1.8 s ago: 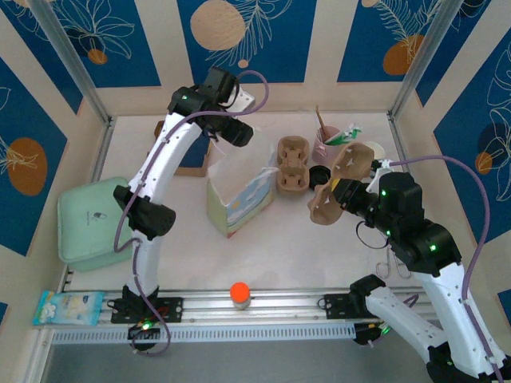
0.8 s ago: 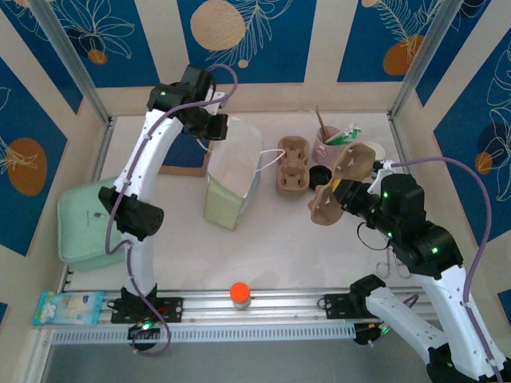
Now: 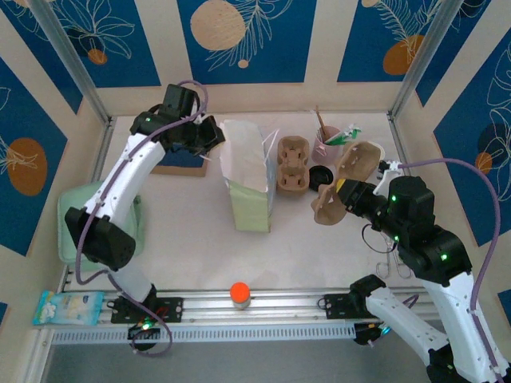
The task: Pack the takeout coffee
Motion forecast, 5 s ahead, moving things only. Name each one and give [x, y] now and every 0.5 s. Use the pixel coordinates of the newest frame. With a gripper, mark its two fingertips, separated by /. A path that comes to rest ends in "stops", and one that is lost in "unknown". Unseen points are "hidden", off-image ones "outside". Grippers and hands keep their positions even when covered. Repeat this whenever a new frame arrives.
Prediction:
printed paper bag with white handles: [248, 176] [244, 192] [257, 189] [251, 193] [252, 193] [254, 192] [256, 193] [253, 197] [243, 205] [248, 208] [255, 210]
brown pulp cup carrier: [346, 183] [347, 182] [343, 181] [339, 180] [338, 181] [337, 183] [338, 177] [326, 171] [292, 167] [265, 164] [256, 169]
robot's left gripper: [223, 142]/[224, 141] [212, 161]/[232, 153] [207, 100]/[231, 116] [239, 118]/[254, 136] [242, 128]/[256, 144] [243, 132]/[250, 141] [239, 138]/[242, 140] [233, 151]/[234, 151] [232, 158]/[233, 158] stops
robot's right gripper: [342, 183]/[347, 185] [344, 182]/[349, 184] [341, 181]/[345, 183] [336, 181]/[341, 183] [335, 181]/[340, 183] [335, 183]/[340, 184] [334, 183]/[339, 184] [327, 170]/[333, 170] [291, 169]/[297, 167] [263, 167]/[269, 165] [249, 171]/[255, 169]

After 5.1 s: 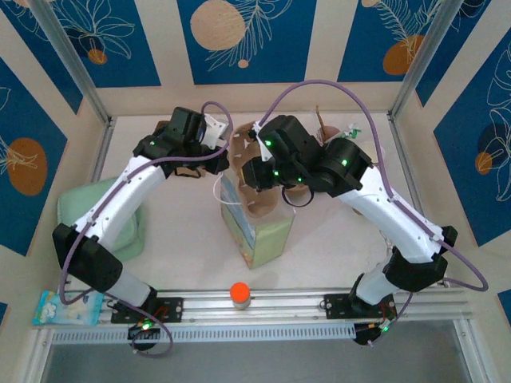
printed paper bag with white handles: [256, 211] [256, 211] [256, 211] [256, 213] [256, 215] [256, 217] [257, 219] [258, 221] [259, 223] stops
brown pulp cup carrier: [254, 170] [259, 171] [257, 174] [257, 181] [258, 189] [259, 198] [259, 204] [259, 209] [258, 212] [258, 214] [259, 217]
robot's left gripper: [230, 160]/[231, 161] [225, 157]/[234, 161] [225, 157]/[235, 161] [227, 160]/[234, 164] [227, 162]/[232, 165] [226, 162]/[233, 165] [218, 158]/[228, 162] [211, 156]/[224, 160] [218, 169]/[229, 174] [227, 172]/[231, 175] [229, 170]/[230, 171]
robot's right gripper: [249, 172]/[254, 170] [256, 173]/[262, 171] [257, 174]/[263, 172] [255, 183]/[261, 181] [256, 191]/[262, 188] [257, 199]/[262, 196] [257, 204]/[262, 201] [255, 211]/[260, 208] [255, 216]/[260, 213] [254, 220]/[259, 217] [258, 227]/[262, 224]

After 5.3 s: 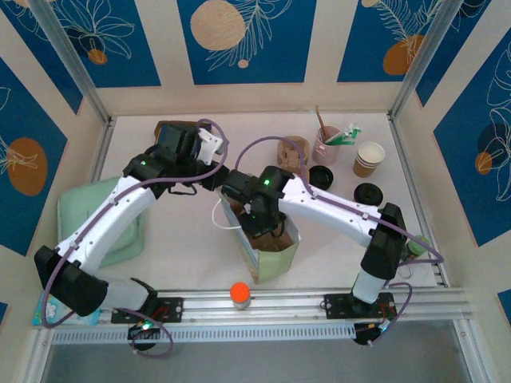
printed paper bag with white handles: [260, 227] [260, 228] [258, 228] [259, 229] [261, 229] [262, 229] [261, 229] [263, 228] [261, 224] [258, 219] [254, 216]
brown pulp cup carrier: [260, 220] [259, 224] [255, 227] [254, 232] [255, 235] [257, 235] [257, 235] [258, 235] [261, 227] [266, 212] [265, 206]
robot's left gripper: [228, 174]/[229, 175] [228, 175]/[228, 175] [228, 174]/[228, 175] [223, 172]/[224, 172] [214, 164]/[229, 171] [219, 168]/[236, 177] [218, 172]/[236, 183] [216, 181]/[234, 190] [213, 182]/[226, 188] [212, 192]/[218, 195] [208, 191]/[220, 197]
robot's right gripper: [259, 232]/[263, 229] [258, 240]/[263, 237] [254, 242]/[263, 238] [247, 233]/[262, 224] [242, 215]/[260, 205] [270, 197]/[289, 188] [274, 205]/[289, 198] [274, 203]/[280, 200] [272, 195]/[272, 195] [276, 193]/[276, 193] [271, 193]/[271, 193]

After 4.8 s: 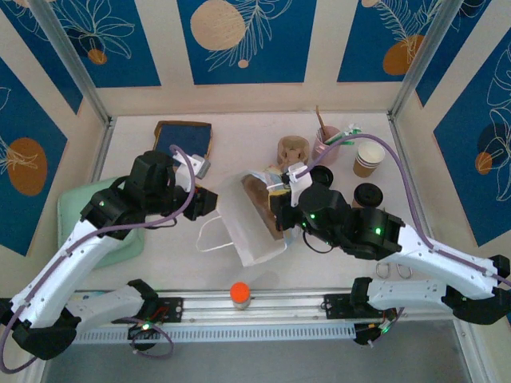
printed paper bag with white handles: [255, 215] [252, 216] [255, 211] [259, 208] [271, 204] stops
brown pulp cup carrier: [268, 203] [259, 211] [262, 219] [263, 219] [270, 217] stops
robot's left gripper: [212, 194]/[218, 198] [206, 186]/[219, 193] [198, 172]/[219, 182] [188, 166]/[212, 175] [189, 179]/[212, 187] [186, 185]/[210, 192] [192, 194]/[213, 202] [194, 198]/[216, 205] stops
robot's right gripper: [272, 194]/[272, 194] [273, 195]/[273, 195] [276, 187]/[276, 187] [279, 182]/[281, 181] [276, 171]/[296, 168] [307, 155]/[343, 157] [356, 157]/[384, 176] [365, 171]/[391, 192] [361, 184]/[387, 203] [356, 191]/[383, 206] [354, 189]/[381, 204]

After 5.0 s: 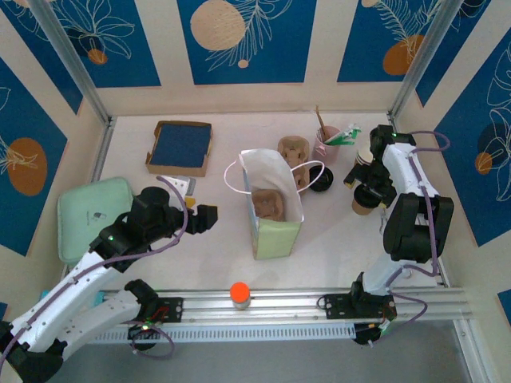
brown coffee cup with black lid: [366, 199] [366, 198] [365, 198] [363, 197] [360, 195] [359, 195] [357, 194] [357, 194] [357, 192] [355, 190] [353, 190]
robot's right gripper: [354, 189]/[381, 204] [356, 189]/[382, 204] [353, 190]/[379, 204] [353, 190]/[378, 203] [348, 192]/[372, 204] [346, 194]/[369, 205] [344, 194]/[368, 205] [344, 194]/[369, 204] [344, 191]/[368, 201] [342, 190]/[365, 198] [341, 191]/[363, 197]

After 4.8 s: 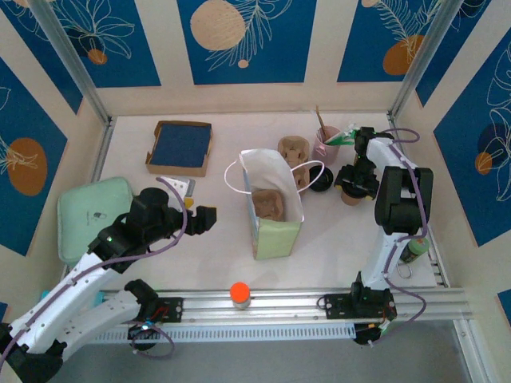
brown coffee cup with black lid: [354, 190] [352, 189] [346, 195] [340, 201] [336, 205] [339, 206] [339, 206] [338, 206] [336, 205] [334, 206] [332, 210]
robot's right gripper: [342, 191]/[365, 198] [340, 192]/[363, 198] [330, 194]/[353, 201] [325, 195]/[348, 201] [325, 208]/[349, 214] [327, 205]/[353, 215] [328, 200]/[357, 206] [325, 203]/[354, 206] [323, 207]/[349, 209] [322, 206]/[347, 208] [321, 209]/[344, 213]

